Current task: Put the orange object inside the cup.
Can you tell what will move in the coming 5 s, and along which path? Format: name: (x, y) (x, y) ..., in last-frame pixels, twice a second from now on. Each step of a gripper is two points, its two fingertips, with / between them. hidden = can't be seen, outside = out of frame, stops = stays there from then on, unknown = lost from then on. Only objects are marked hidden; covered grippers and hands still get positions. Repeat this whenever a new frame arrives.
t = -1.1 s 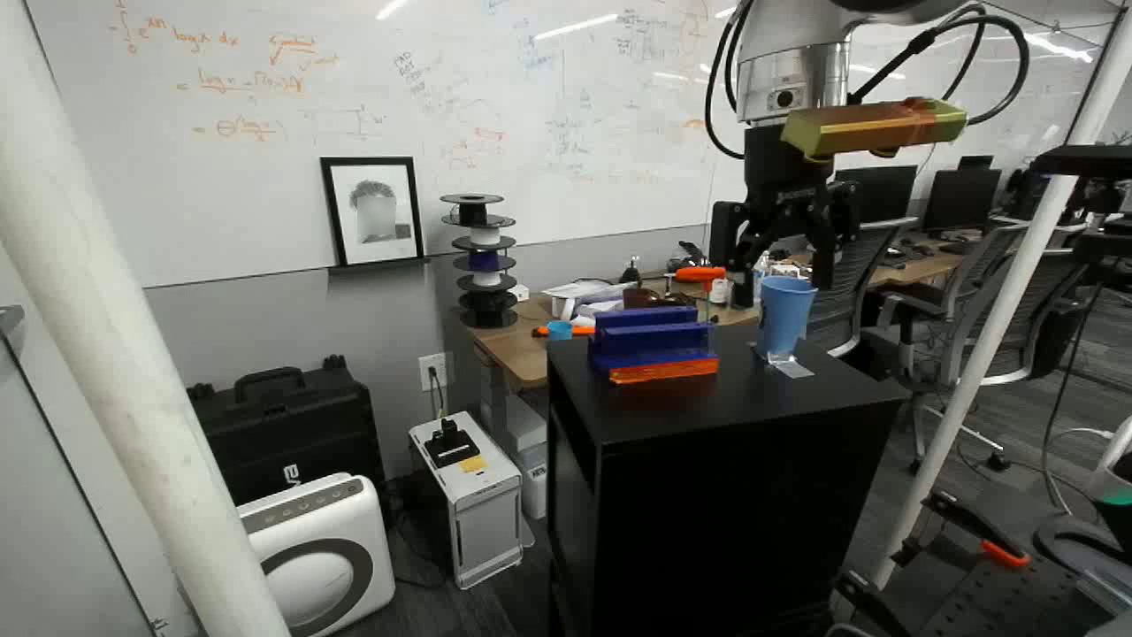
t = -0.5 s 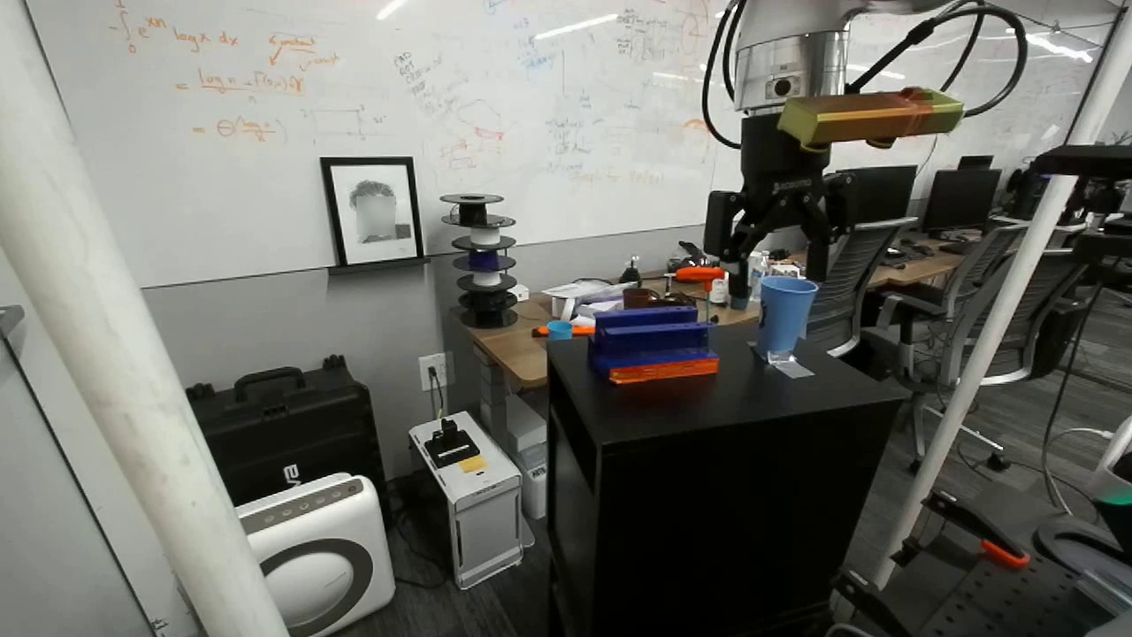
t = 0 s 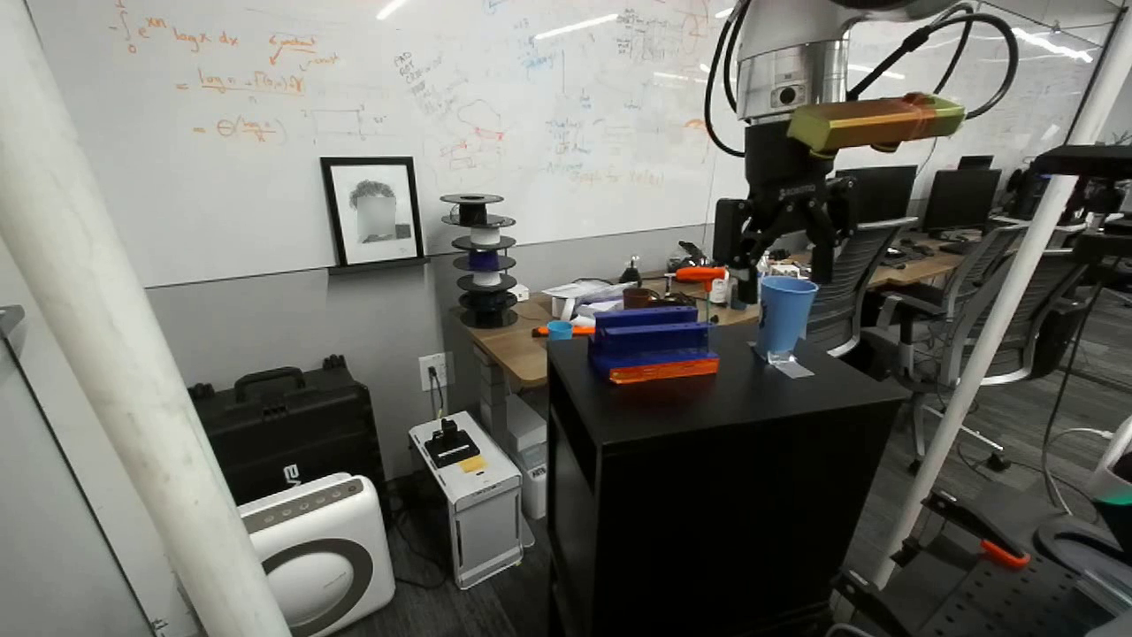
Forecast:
orange T-handle hex key: (702, 287) (702, 287) (702, 287) (702, 287) (702, 287) (702, 287) (704, 272) (708, 234) (713, 196) (779, 178) (817, 195)
gripper: (816, 284)/(748, 302) (816, 251)/(778, 273) (797, 228)/(778, 249) (774, 236)/(766, 253) (734, 244)/(731, 261) (714, 269)/(713, 283) (712, 282)/(712, 286) (709, 256)/(709, 260) (725, 194)/(724, 198) (793, 176)/(789, 180) (832, 193)/(825, 197)

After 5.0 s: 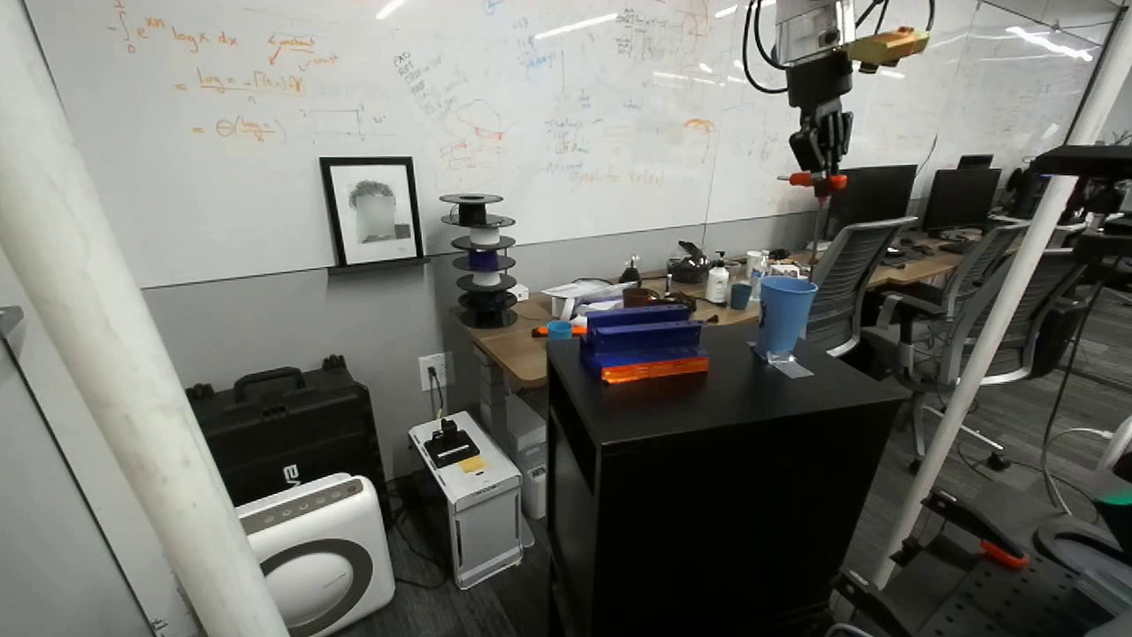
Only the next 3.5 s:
orange T-handle hex key: (817, 195) (817, 211) (816, 199) (814, 190) (800, 219) (786, 259) (773, 288) (775, 290)
gripper: (832, 193)/(825, 197) (831, 209)/(824, 214) (828, 196)/(821, 200) (830, 181)/(823, 186) (813, 215)/(806, 220) (805, 246)/(796, 252) (812, 208)/(785, 224) (822, 166)/(777, 167)

